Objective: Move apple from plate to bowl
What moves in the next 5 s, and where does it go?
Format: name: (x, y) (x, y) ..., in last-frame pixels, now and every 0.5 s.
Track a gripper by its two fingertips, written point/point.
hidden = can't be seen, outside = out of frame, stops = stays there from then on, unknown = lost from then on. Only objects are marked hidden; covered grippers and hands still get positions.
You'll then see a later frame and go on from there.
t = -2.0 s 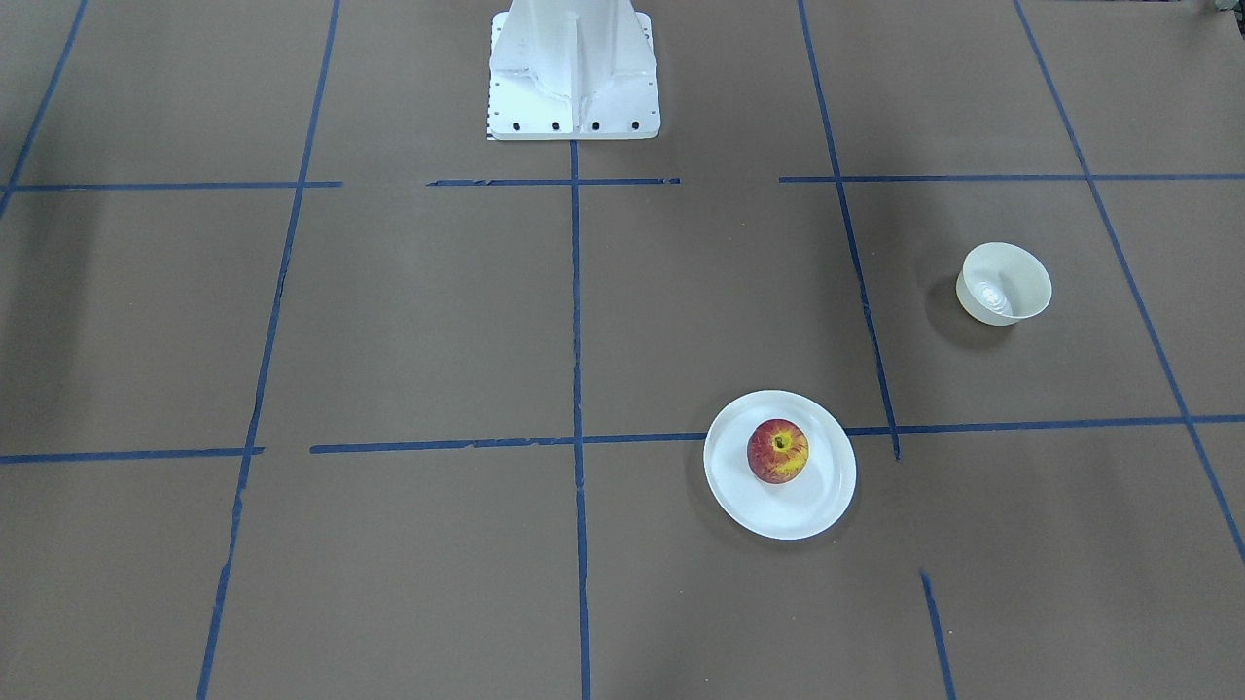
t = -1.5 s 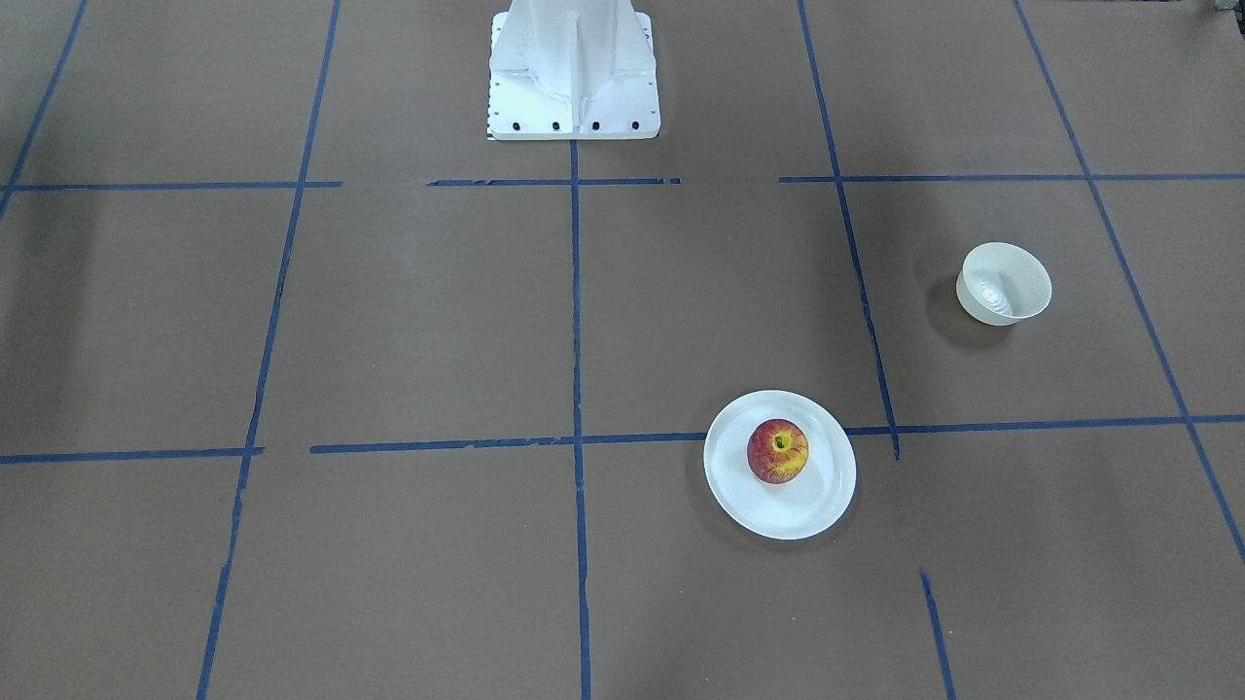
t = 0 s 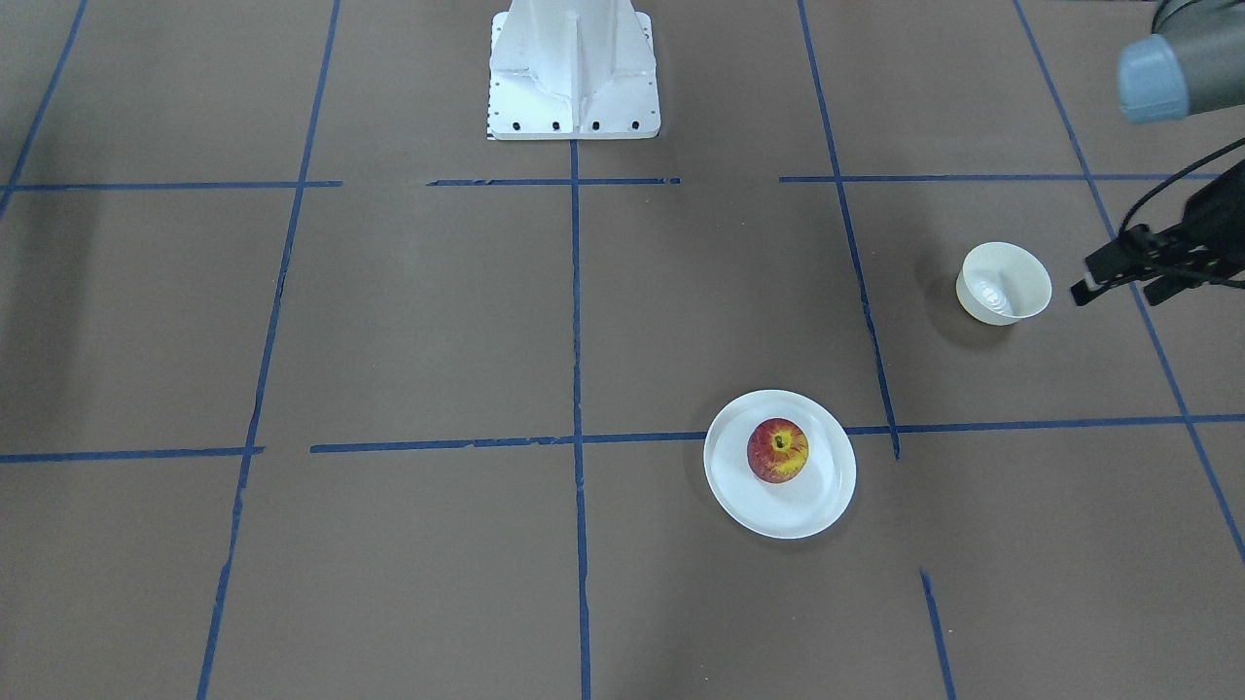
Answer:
red-yellow apple: (778, 451) (778, 451) (778, 451) (778, 451) (779, 452) (799, 442) (845, 415) (893, 383) (944, 336) (995, 290) (1027, 259)
robot's left gripper: (1092, 315)/(1024, 317) (919, 392)/(854, 405) (849, 438)/(788, 457) (818, 447)/(756, 465) (802, 440)/(741, 456) (801, 443)/(743, 459) (818, 445)/(771, 461) (922, 351)/(876, 360) (1016, 263)/(972, 268) (1037, 252)/(994, 258) (1033, 262)/(992, 267)

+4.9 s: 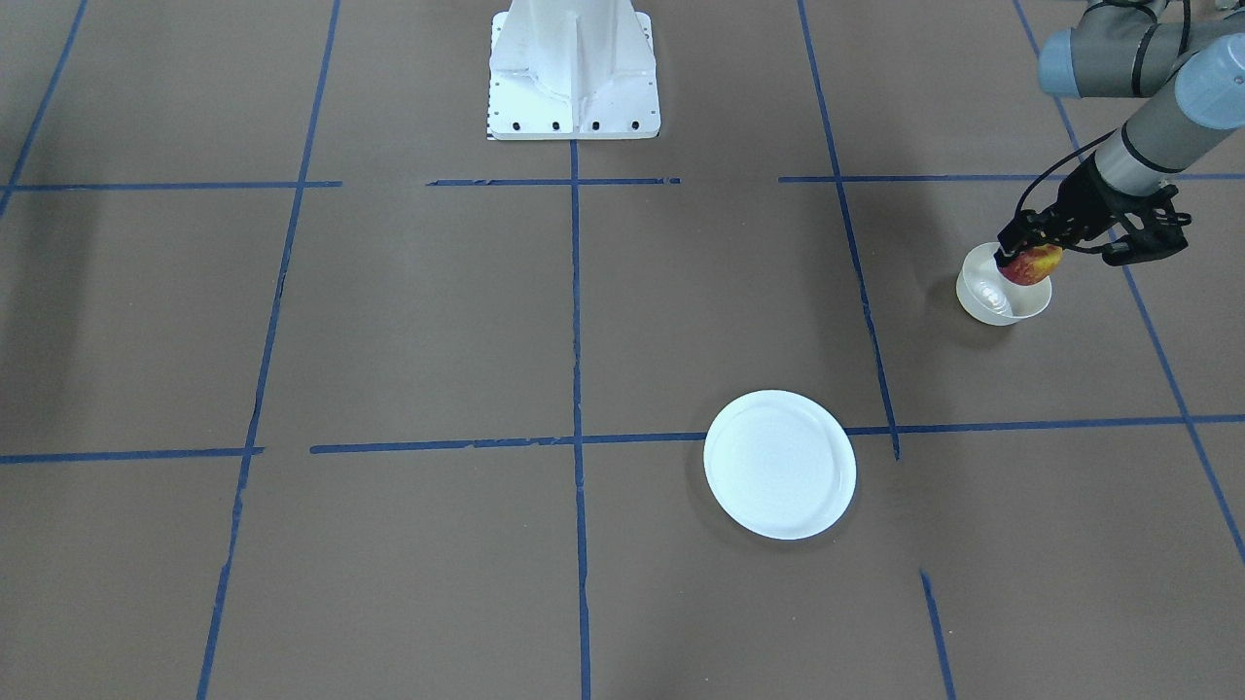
red-yellow apple: (1031, 257) (1018, 265) (1005, 274) stops
robot's left gripper: (1036, 260)/(995, 265) (1023, 268)/(982, 274) (1016, 272)/(974, 277) (1020, 267)/(968, 272) (1071, 236)/(1012, 238) outside outside outside outside outside outside

